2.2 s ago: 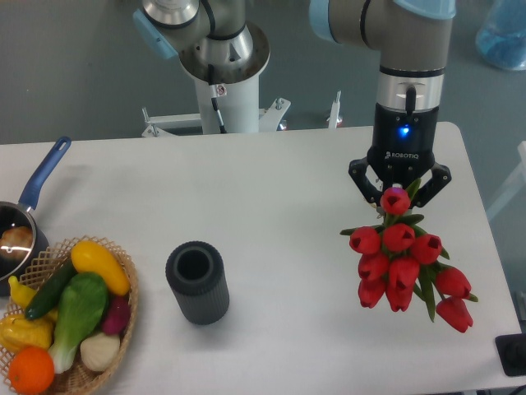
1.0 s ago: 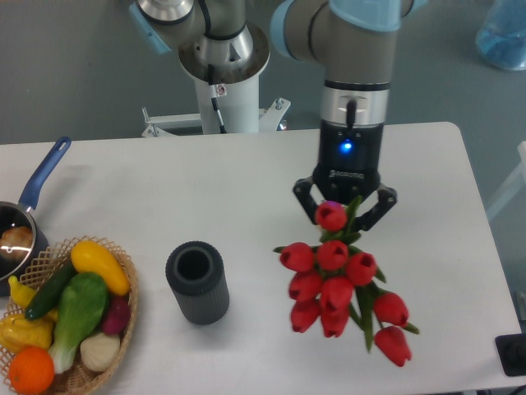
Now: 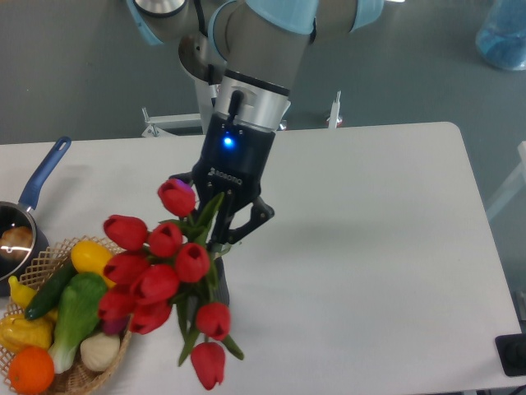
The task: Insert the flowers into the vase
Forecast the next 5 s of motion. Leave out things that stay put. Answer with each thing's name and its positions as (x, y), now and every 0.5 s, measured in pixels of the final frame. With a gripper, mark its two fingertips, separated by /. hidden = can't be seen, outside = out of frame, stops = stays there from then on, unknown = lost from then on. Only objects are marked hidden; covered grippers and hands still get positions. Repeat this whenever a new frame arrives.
red tulip bouquet: (168, 274) (128, 264) (119, 263) (127, 266) (130, 266) (130, 268) (134, 276) (136, 276) (142, 274) (158, 255) (162, 245)
gripper: (206, 269)/(194, 263) (163, 269)/(151, 262) (160, 266)/(148, 258) (161, 270)/(150, 262) (163, 271)/(153, 263) (158, 270)/(148, 261) (161, 278)/(151, 269) (161, 280)/(152, 272) (162, 281)/(153, 272) (172, 268)/(164, 258) (174, 263)/(166, 254)

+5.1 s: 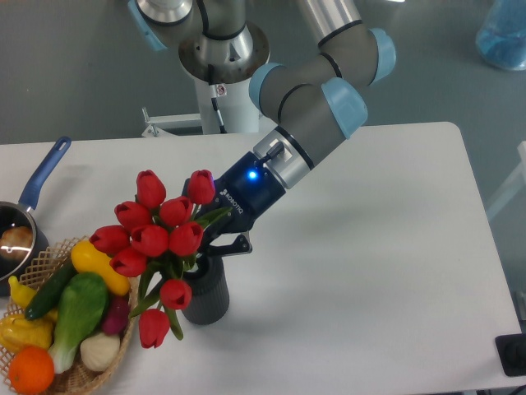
red tulip bouquet: (163, 244) (168, 235) (174, 231) (177, 232) (182, 234) (188, 237) (193, 242) (193, 246) stops
gripper: (174, 265)/(167, 255) (177, 261)/(170, 252) (182, 257)/(175, 247) (182, 256)/(175, 247) (187, 256)/(180, 247) (189, 261)/(182, 252) (197, 265)/(190, 256) (196, 268)/(189, 259) stops

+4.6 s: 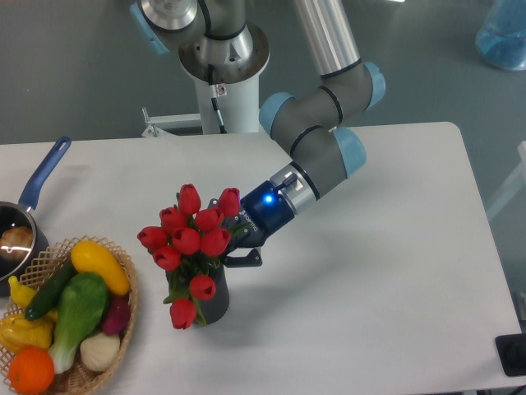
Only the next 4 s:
red tulip bouquet: (192, 249) (192, 249) (192, 250) (192, 251) (185, 255) (182, 257) stops
gripper: (196, 271)/(189, 262) (197, 271)/(189, 261) (197, 273)/(189, 260) (201, 276)/(187, 256) (201, 276)/(186, 254) (213, 280)/(188, 246) (235, 277)/(202, 237) (299, 248)/(255, 219) (390, 175)/(336, 168)

